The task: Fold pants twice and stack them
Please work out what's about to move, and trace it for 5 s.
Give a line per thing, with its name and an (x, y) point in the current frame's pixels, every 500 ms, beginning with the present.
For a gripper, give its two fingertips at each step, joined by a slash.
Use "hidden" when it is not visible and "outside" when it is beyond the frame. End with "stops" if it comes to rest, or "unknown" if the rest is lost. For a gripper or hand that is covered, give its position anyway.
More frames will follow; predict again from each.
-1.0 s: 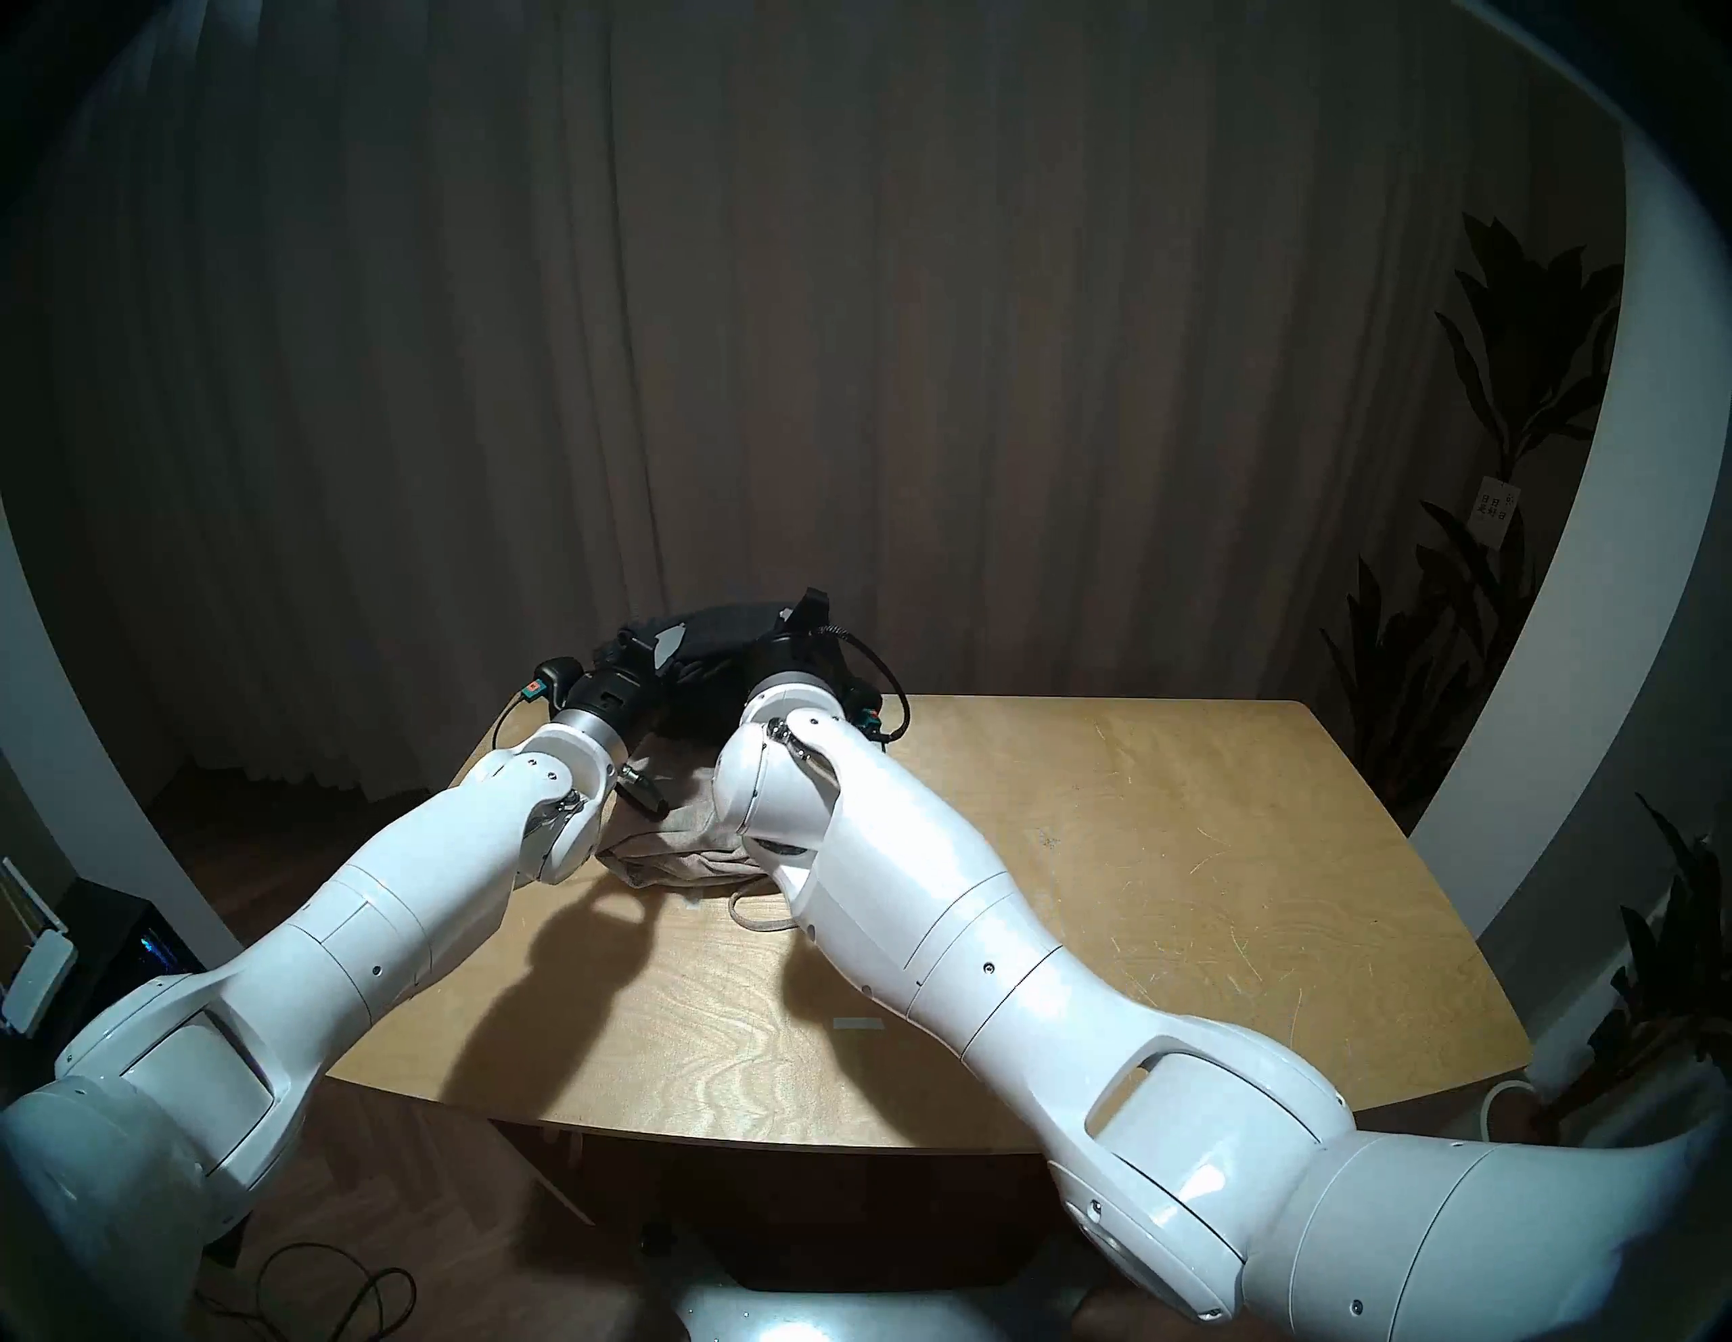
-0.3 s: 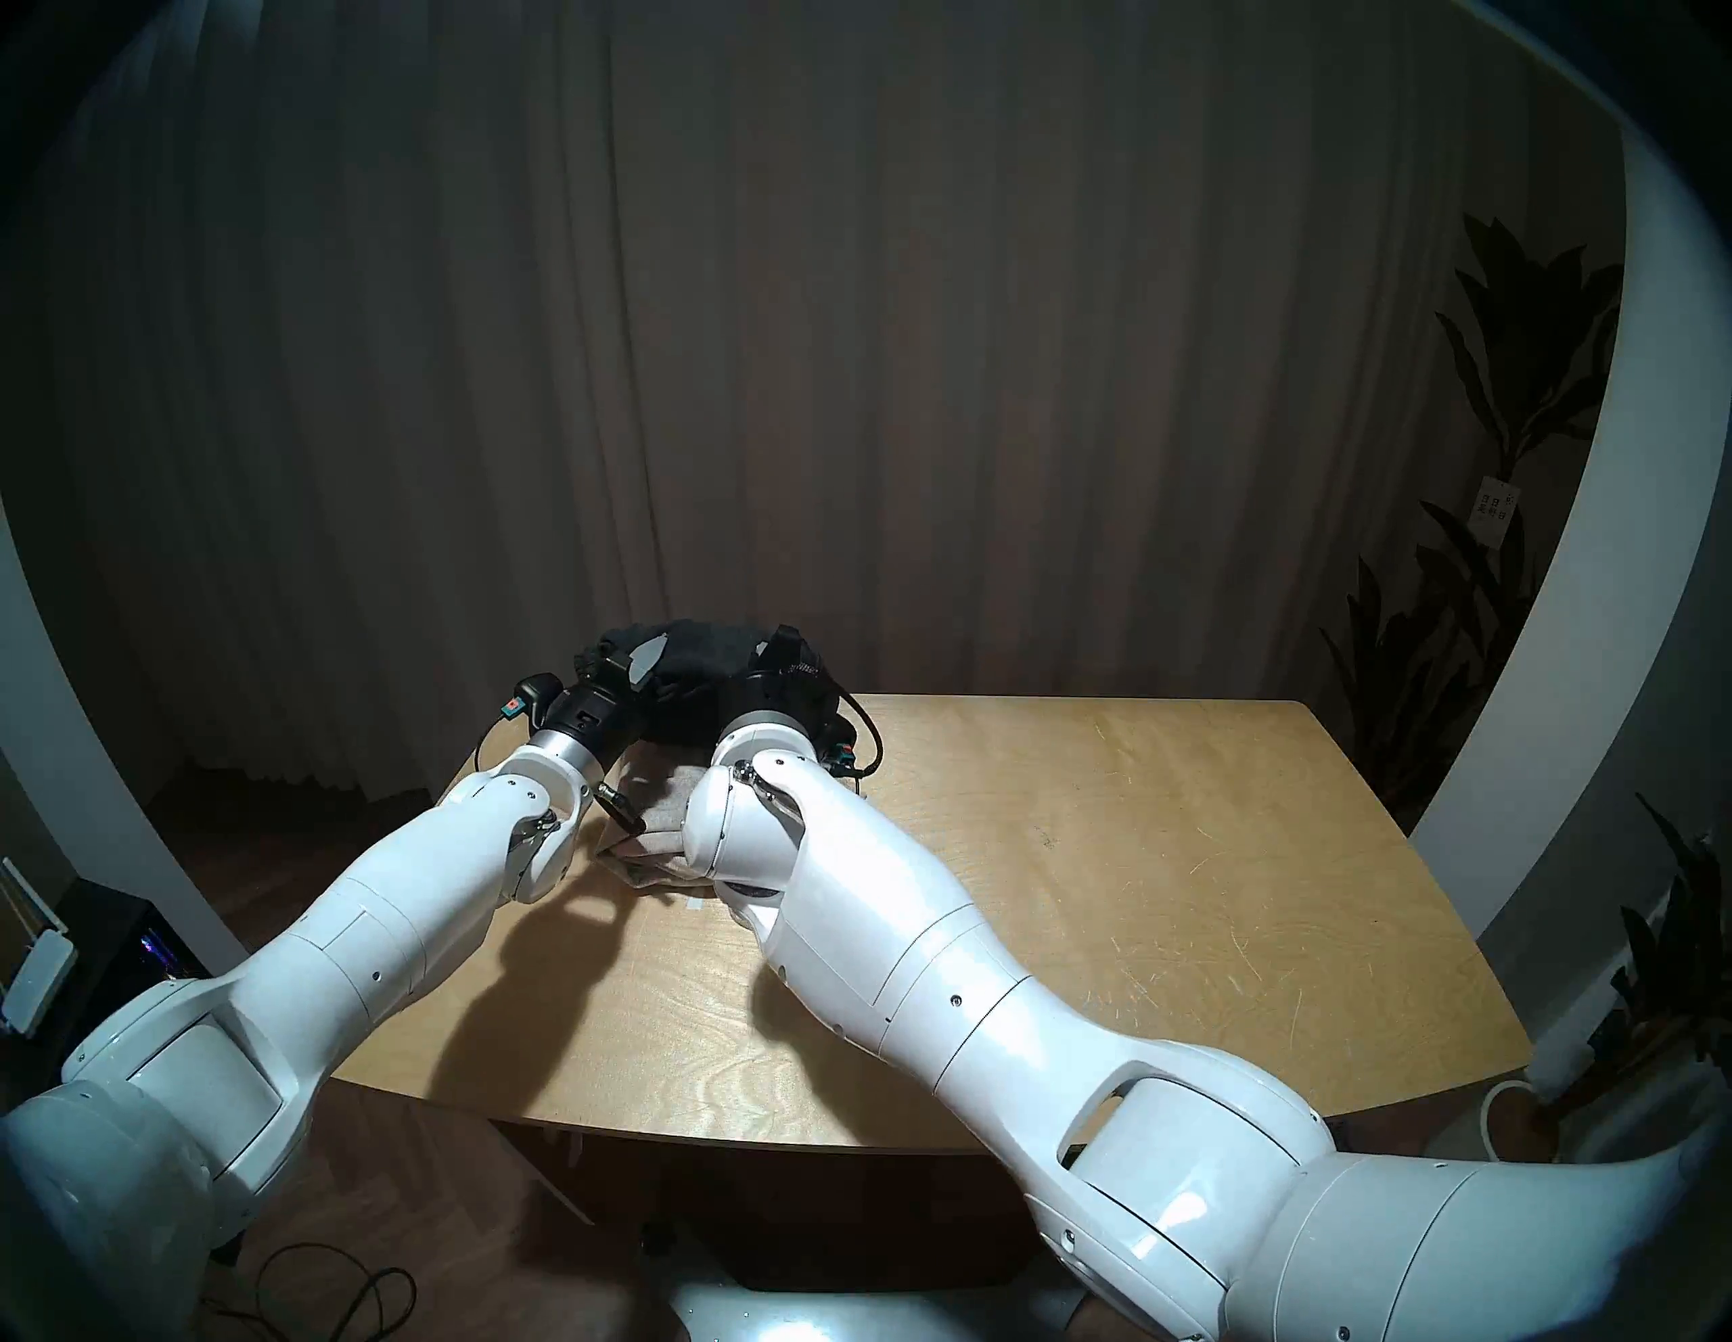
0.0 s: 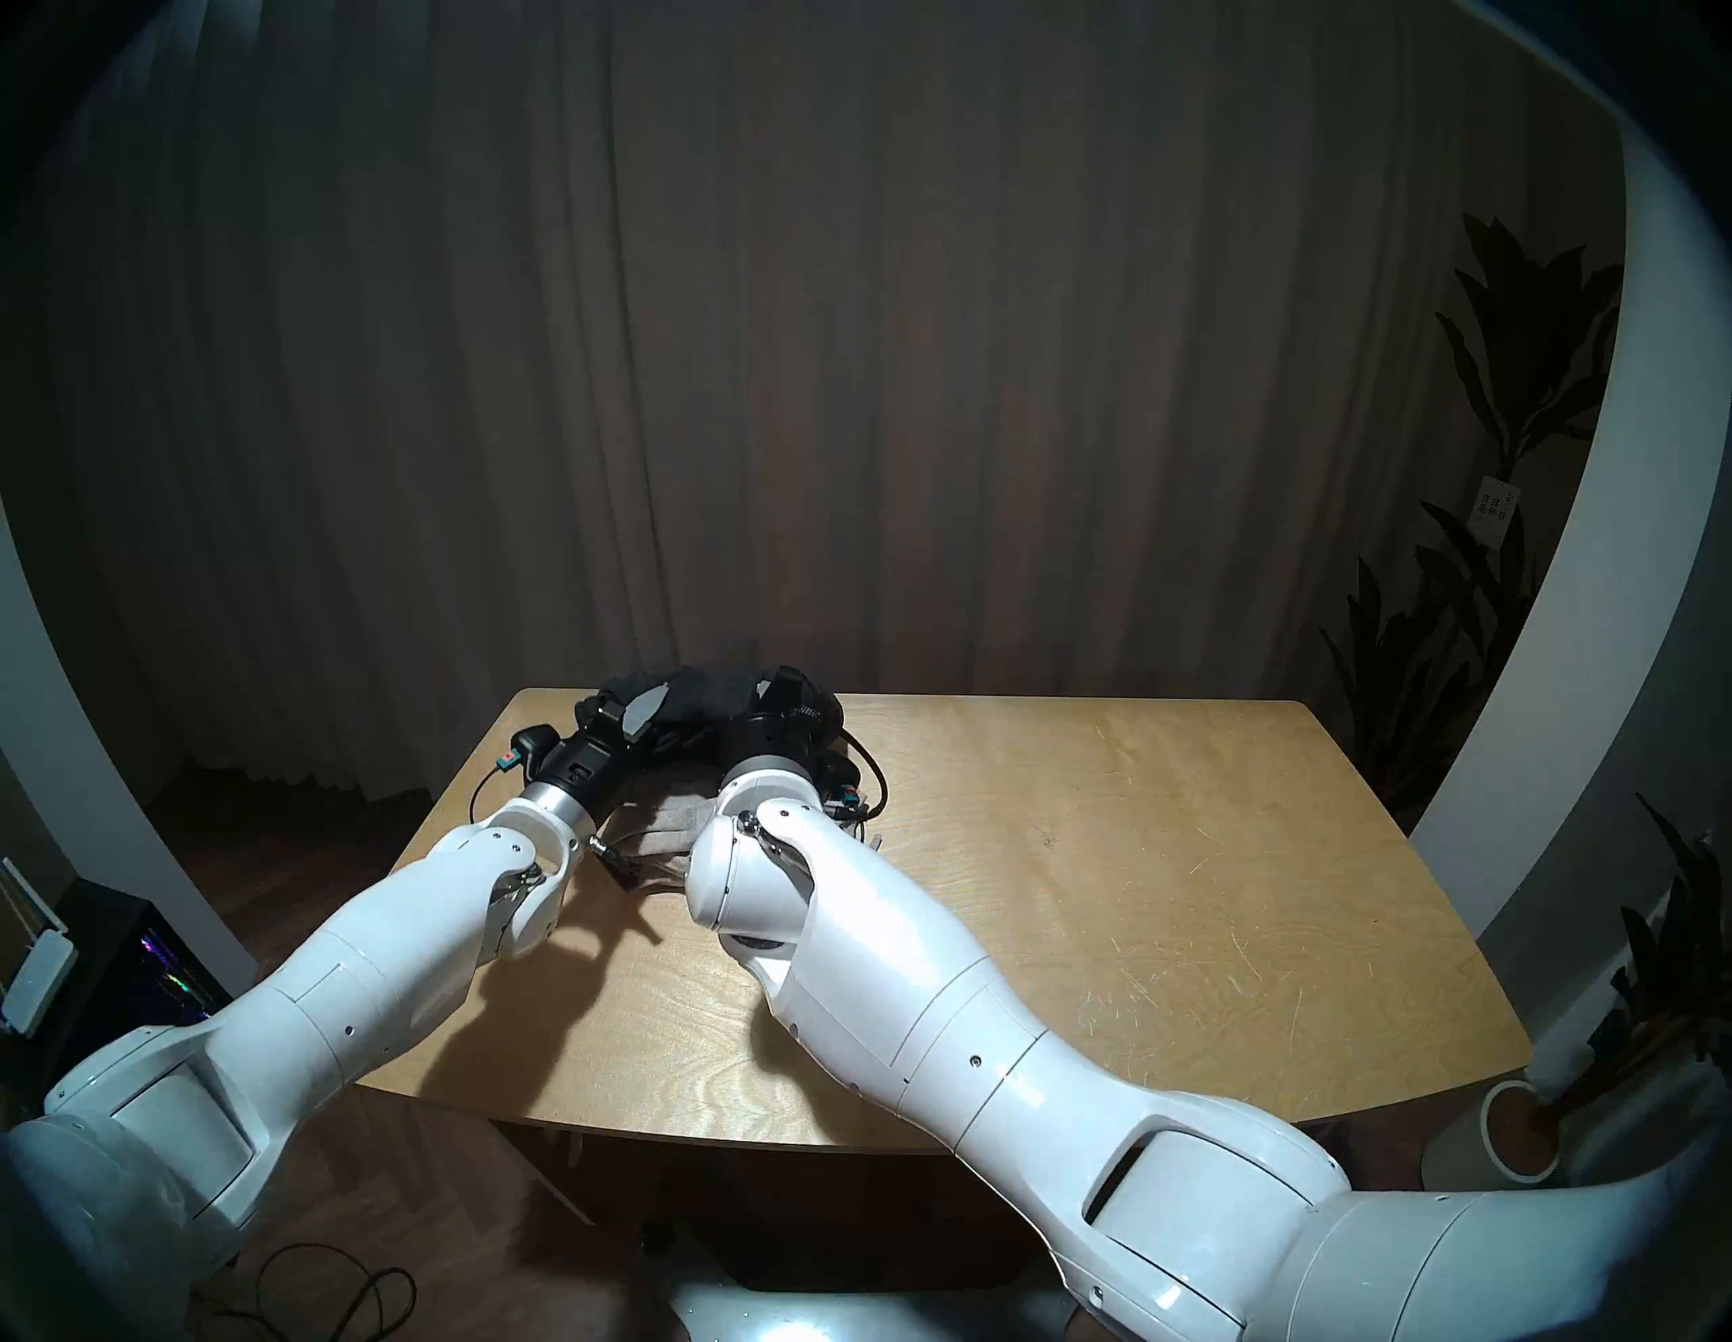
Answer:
black folded pants: (704, 725) (720, 760) (723, 766) stops
robot's left gripper: (666, 700)/(667, 696) (676, 768)/(677, 764) (682, 802)/(691, 777) (673, 836)/(693, 784) (664, 843)/(686, 791) (626, 821)/(655, 774) (605, 777)/(642, 740) (590, 782)/(635, 752) (586, 789)/(637, 765) (582, 762)/(639, 746) (589, 739)/(653, 733)
robot's right gripper: (759, 689)/(760, 686) (770, 764)/(771, 761) (782, 812)/(782, 809) (777, 853)/(793, 784) (758, 902)/(774, 822) (744, 785)/(772, 701) (907, 633)/(940, 552) (1023, 616)/(1035, 542) (1081, 602)/(1070, 537) (1093, 618)/(1063, 567) (1154, 641)/(1111, 603)

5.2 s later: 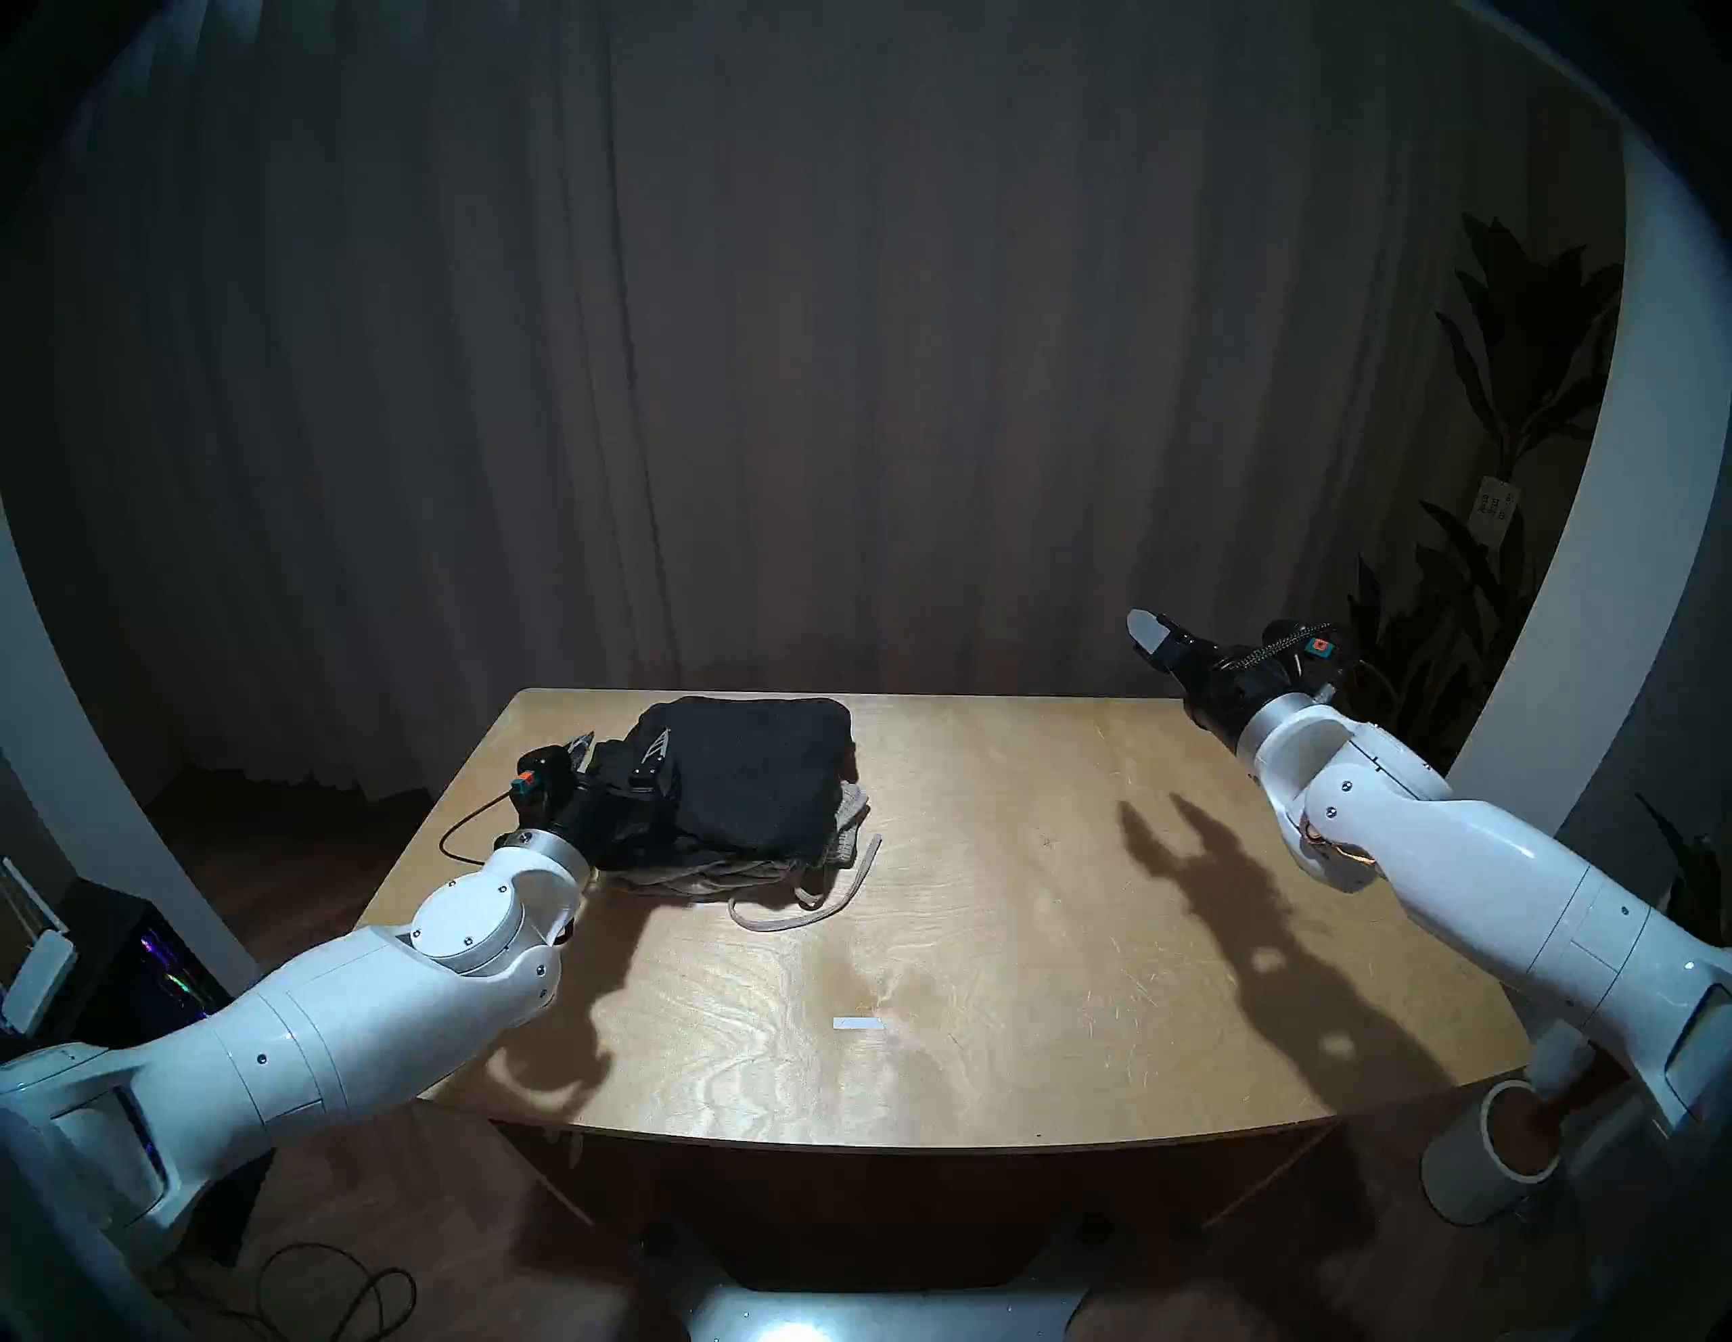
robot's left gripper: (597, 736)/(663, 736) (632, 713)/(702, 729) (649, 687)/(719, 713) (664, 701)/(733, 724) (625, 668)/(696, 676) (662, 689)/(732, 699) (636, 683)/(704, 699) (597, 671)/(661, 682) (580, 663)/(642, 667) (573, 681)/(634, 682) (565, 683)/(627, 683)
robot's right gripper: (1178, 644)/(1131, 611) (1208, 647)/(1155, 627) (1230, 667)/(1177, 650) (1230, 662)/(1179, 648) (1254, 652)/(1202, 637) (1243, 684)/(1188, 683) (1284, 671)/(1228, 685) (1240, 664)/(1186, 681) (1242, 661)/(1183, 674) (1229, 650)/(1170, 654) (1232, 670)/(1179, 656)

